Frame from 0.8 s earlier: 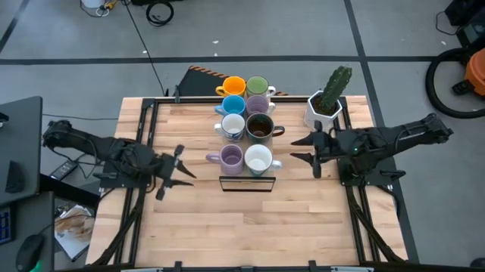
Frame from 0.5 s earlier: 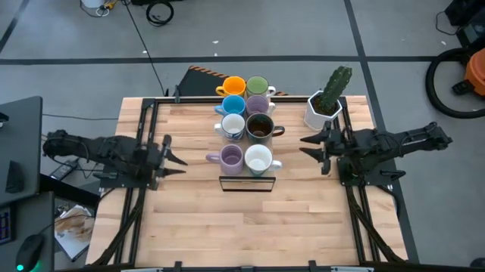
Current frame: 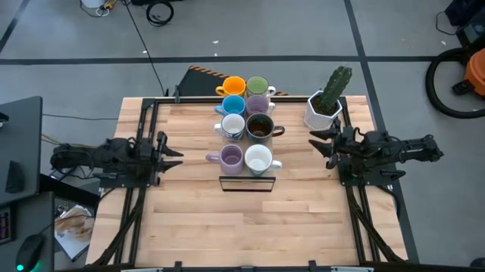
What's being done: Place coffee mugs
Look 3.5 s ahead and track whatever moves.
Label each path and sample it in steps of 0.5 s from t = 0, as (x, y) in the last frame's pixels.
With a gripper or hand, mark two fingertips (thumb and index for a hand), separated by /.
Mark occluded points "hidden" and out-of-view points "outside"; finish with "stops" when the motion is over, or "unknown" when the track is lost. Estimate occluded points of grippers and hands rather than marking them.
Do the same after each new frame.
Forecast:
human hand: outside outside outside outside (1, 263)/(11, 246) (9, 257)/(23, 235) stops
robot's left gripper: (184, 156)/(183, 162) (185, 166)/(184, 172) stops

